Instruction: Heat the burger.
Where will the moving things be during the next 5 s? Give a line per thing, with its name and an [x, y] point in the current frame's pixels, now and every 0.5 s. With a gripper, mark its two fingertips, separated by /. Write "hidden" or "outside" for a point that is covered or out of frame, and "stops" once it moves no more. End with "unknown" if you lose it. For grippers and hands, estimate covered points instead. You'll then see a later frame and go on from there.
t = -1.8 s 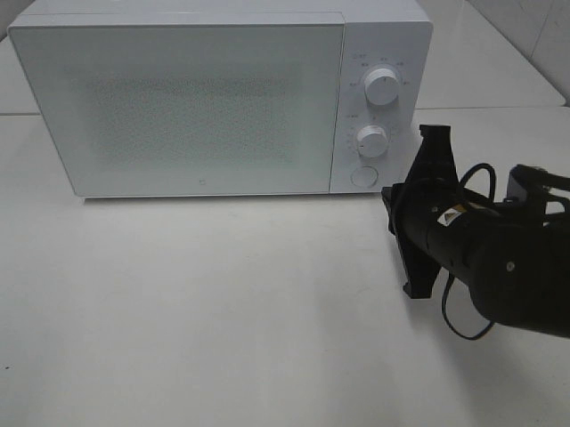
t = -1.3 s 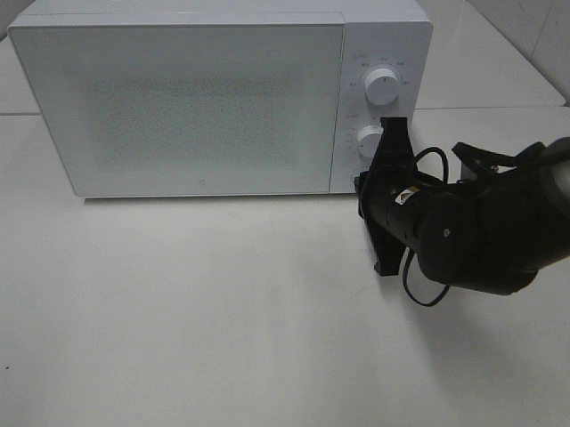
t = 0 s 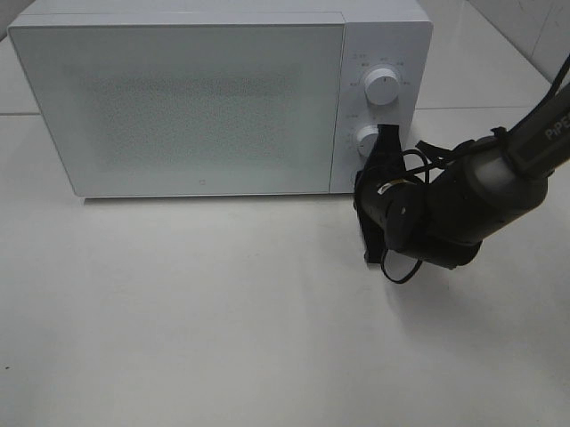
white microwave door: [190, 109] [190, 109] [190, 109] [186, 122] [147, 167] [127, 186] [114, 196] [101, 206] stops
right gripper: [363, 175]/[363, 181] [363, 174]/[363, 180] [363, 174]/[363, 179] [361, 172]/[361, 177] [360, 172]/[360, 177] [362, 177]/[362, 183] [365, 185]/[365, 190] [367, 192]/[367, 197] [332, 188]/[330, 198] [299, 199]/[298, 214] [328, 274]/[335, 289]

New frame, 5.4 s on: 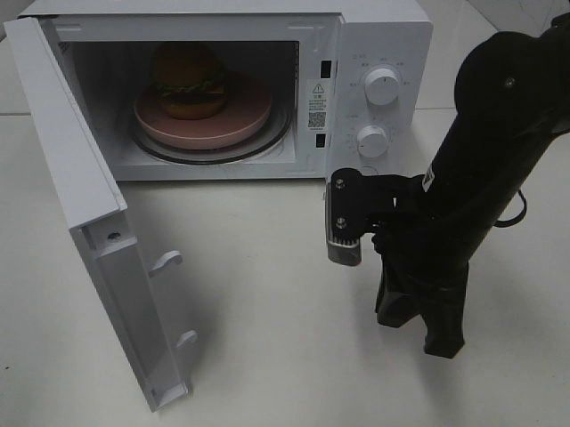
right gripper: [385, 315]/[390, 322] [403, 299]/[406, 304] [378, 256]/[379, 263] [349, 212]/[348, 222] [305, 169]/[302, 192] [272, 149]/[269, 180] [247, 137]/[244, 172] [233, 135]/[230, 170] [222, 134]/[218, 167] [218, 137]/[215, 158] [215, 142]/[213, 156]

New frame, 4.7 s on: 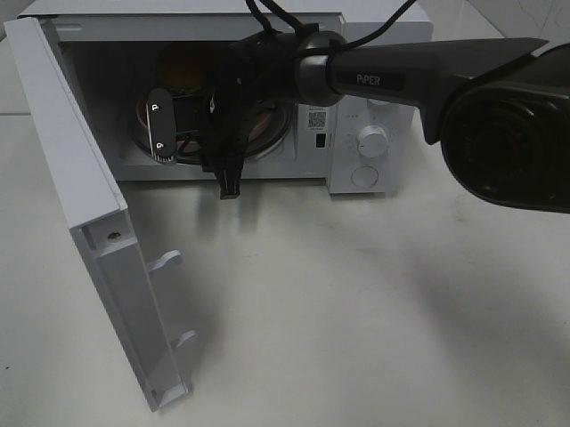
pink plate: [206, 112] [206, 118] [203, 126] [208, 139] [220, 146] [235, 150] [267, 157] [311, 182] [351, 185] [394, 196] [477, 187]
burger with lettuce and cheese: [191, 81] [191, 86] [186, 95] [185, 109] [192, 118] [203, 123] [232, 127] [272, 145] [313, 138] [355, 139] [437, 121]
right gripper: [216, 138]/[214, 155] [215, 146]/[213, 156] [212, 156]/[211, 164] [222, 170]/[220, 179] [242, 175]/[239, 184] [267, 180]/[265, 189] [308, 192]/[308, 201] [360, 221]/[362, 231] [388, 244]/[397, 259] [426, 266]/[436, 286] [499, 256]/[504, 278]

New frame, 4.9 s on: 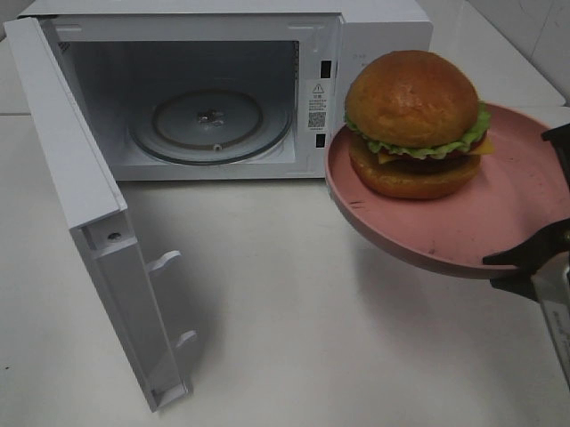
pink plate: [458, 189] [552, 175] [568, 169] hidden hidden hidden hidden hidden [568, 298] stops
burger with lettuce and cheese: [417, 125] [520, 108] [568, 102] hidden hidden hidden hidden hidden hidden hidden hidden
right gripper: [483, 261]/[491, 283] [563, 238]/[555, 260] outside outside outside [568, 318]/[568, 330] [568, 300]/[565, 309] [568, 283]/[561, 288] [560, 291]/[542, 294] [559, 292]/[521, 300] [555, 285]/[511, 292]

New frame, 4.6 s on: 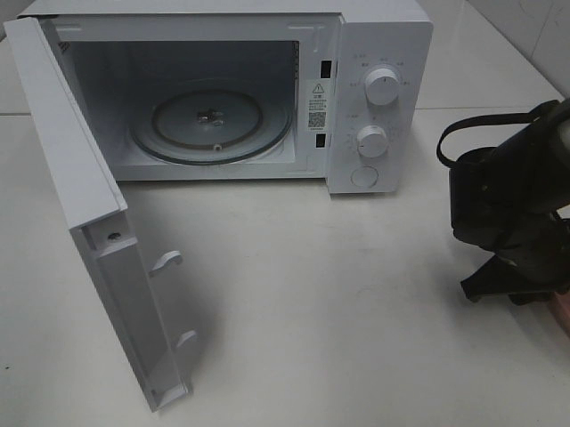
right gripper: [559, 292]/[517, 301] [553, 283]/[510, 290] [547, 274]/[503, 280] [556, 286]/[526, 288] [568, 307]/[559, 304] outside outside outside outside outside outside

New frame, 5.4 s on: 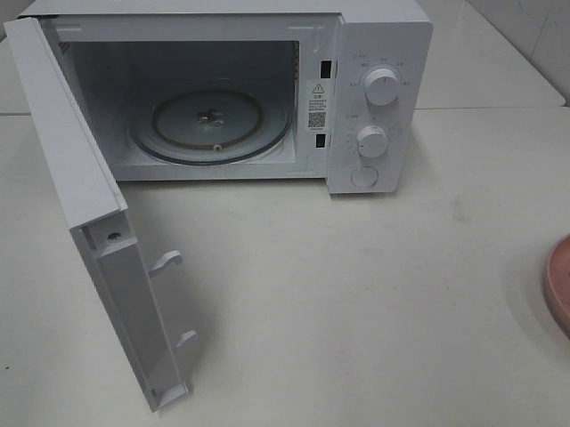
white microwave door: [98, 208] [98, 208] [98, 208] [98, 208] [98, 208] [100, 207] [116, 196] [150, 161] [185, 125] [188, 115] [190, 109]
left gripper: outside outside outside outside outside [15, 157]/[14, 224] [70, 154]/[80, 214] [123, 123]/[153, 170] [175, 92]/[226, 125] [212, 90]/[264, 120] [233, 89]/[287, 117]

